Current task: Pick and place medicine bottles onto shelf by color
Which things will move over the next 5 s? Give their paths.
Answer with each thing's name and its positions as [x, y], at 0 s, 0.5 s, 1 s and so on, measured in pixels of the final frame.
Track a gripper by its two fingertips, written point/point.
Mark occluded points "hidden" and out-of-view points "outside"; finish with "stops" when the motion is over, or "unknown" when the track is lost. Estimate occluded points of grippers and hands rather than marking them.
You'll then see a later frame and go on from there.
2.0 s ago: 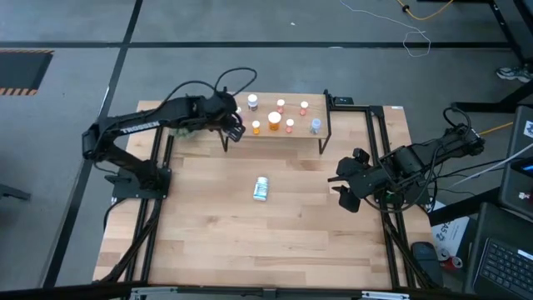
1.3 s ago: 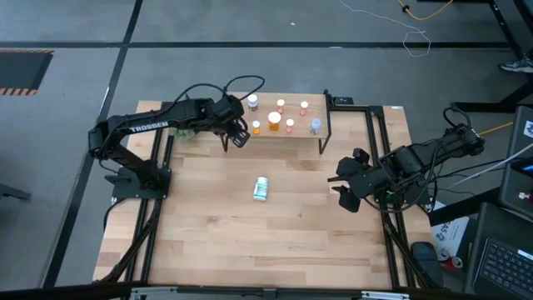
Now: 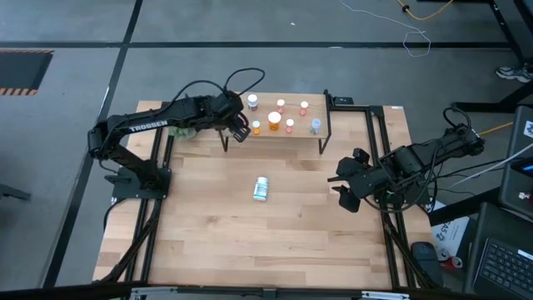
robot's left gripper: [235, 115]/[241, 121] [243, 124]/[248, 130] [240, 168]/[244, 176] [232, 185]/[238, 192] [229, 188]/[235, 194] [200, 186]/[206, 193] [231, 180]/[237, 186] [243, 179]/[248, 185] [246, 177]/[251, 182] [249, 178]/[254, 183] [256, 178]/[261, 184]
robot's right gripper: [333, 189]/[337, 175] [334, 190]/[338, 176] [322, 187]/[328, 173] [291, 194]/[298, 183] [280, 190]/[289, 181] [277, 190]/[286, 181] [277, 183]/[286, 174] [273, 183]/[282, 174] [270, 182]/[278, 173] stops

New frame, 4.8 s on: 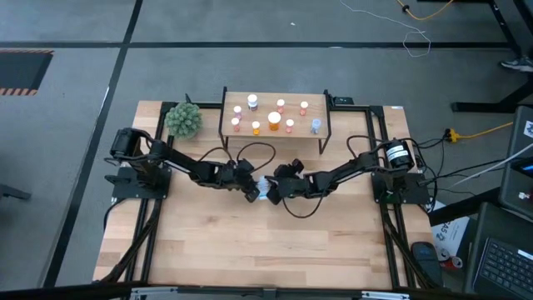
white bottle with teal label: [263, 188] [263, 190] [261, 188] [261, 187] [259, 187] [260, 189] [257, 189] [257, 193] [258, 193] [258, 193] [252, 194]
robot's right gripper: [267, 181]/[275, 171] [266, 181]/[274, 172] [267, 178]/[275, 168] [268, 179]/[276, 170] [270, 184]/[278, 176] [268, 183]/[276, 175] [265, 183]/[272, 174] [268, 189]/[277, 180] [269, 190]/[277, 182] [265, 189]/[273, 180] [259, 186]/[267, 177]

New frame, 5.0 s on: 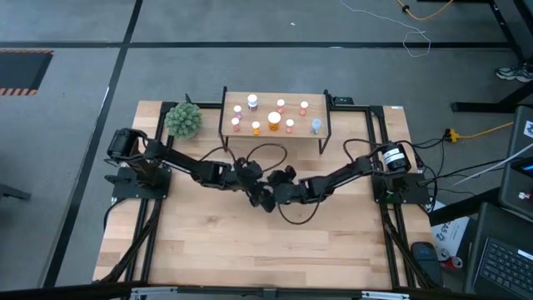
white bottle with teal label: [252, 194] [242, 191] [243, 189] [245, 187] [245, 187] [245, 183] [242, 163] [229, 140] [220, 126] [225, 128] [251, 159]
robot's left gripper: [263, 179]/[266, 186] [256, 181]/[260, 188] [240, 182]/[245, 189] [238, 181]/[246, 191] [238, 183]/[245, 193] [241, 184]/[245, 189] [245, 158]/[250, 165] [227, 140]/[235, 145] [212, 122]/[220, 126] [222, 132]/[228, 138] [256, 171]/[259, 178]
robot's right gripper: [259, 186]/[267, 177] [261, 186]/[269, 176] [261, 190]/[269, 180] [262, 191]/[270, 181] [263, 191]/[271, 181] [262, 196]/[270, 185] [274, 209]/[280, 194] [309, 213]/[320, 198] [315, 219]/[325, 204] stops

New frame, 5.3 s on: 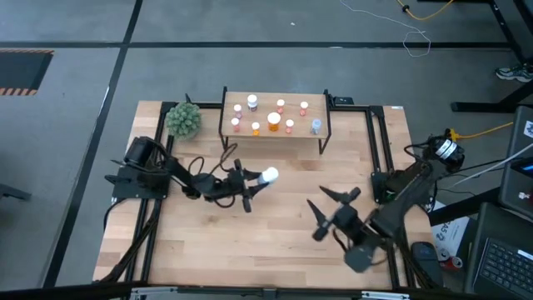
white bottle with teal label: [267, 177] [269, 184] [273, 190] [275, 191] [273, 192] [272, 193] [269, 195] stops
robot's left gripper: [265, 175]/[267, 183] [267, 181]/[268, 189] [273, 189]/[273, 197] [273, 190]/[273, 197] [272, 189]/[273, 197] [271, 189]/[273, 199] [268, 191]/[269, 200] [266, 192]/[268, 203] [267, 187]/[269, 201] [249, 171]/[250, 187] [217, 159]/[218, 175]
robot's right gripper: [308, 201]/[320, 188] [300, 185]/[311, 173] [284, 188]/[292, 176] [280, 187]/[288, 175] [280, 186]/[288, 175] [279, 185]/[287, 174] [281, 186]/[289, 174] [282, 187]/[289, 176] [283, 188]/[290, 176] [279, 188]/[285, 176] [269, 182]/[275, 169]

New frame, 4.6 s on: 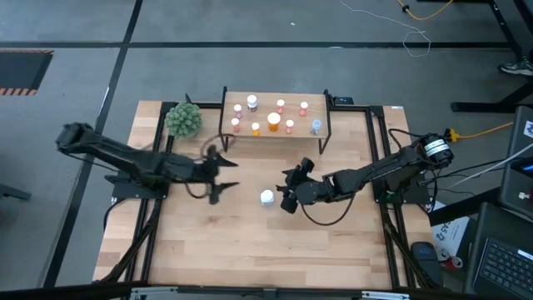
robot's left gripper: [240, 166]/[241, 183] [214, 160]/[215, 175] [208, 164]/[206, 178] [213, 173]/[209, 188] stops
robot's right gripper: [277, 186]/[283, 173] [269, 183]/[274, 169] [265, 188]/[268, 174] [265, 201]/[264, 186] [266, 203]/[266, 189] [267, 202]/[267, 188] [263, 192]/[267, 179] [260, 190]/[270, 183] [262, 204]/[274, 196] [250, 211]/[260, 204] [257, 219]/[268, 212]

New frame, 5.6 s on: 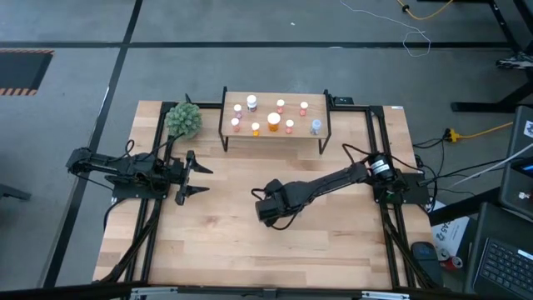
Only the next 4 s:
white bottle with teal label: hidden hidden [278, 197] [280, 197] [280, 196] [274, 187] [274, 178] [290, 178] [296, 157]
robot's right gripper: [276, 208]/[287, 200] [268, 196]/[277, 187] [269, 197]/[277, 187] [268, 196]/[276, 186] [270, 196]/[277, 188] [261, 185]/[267, 177] [274, 177]/[284, 170] [283, 180]/[294, 176] [291, 154]/[302, 150]

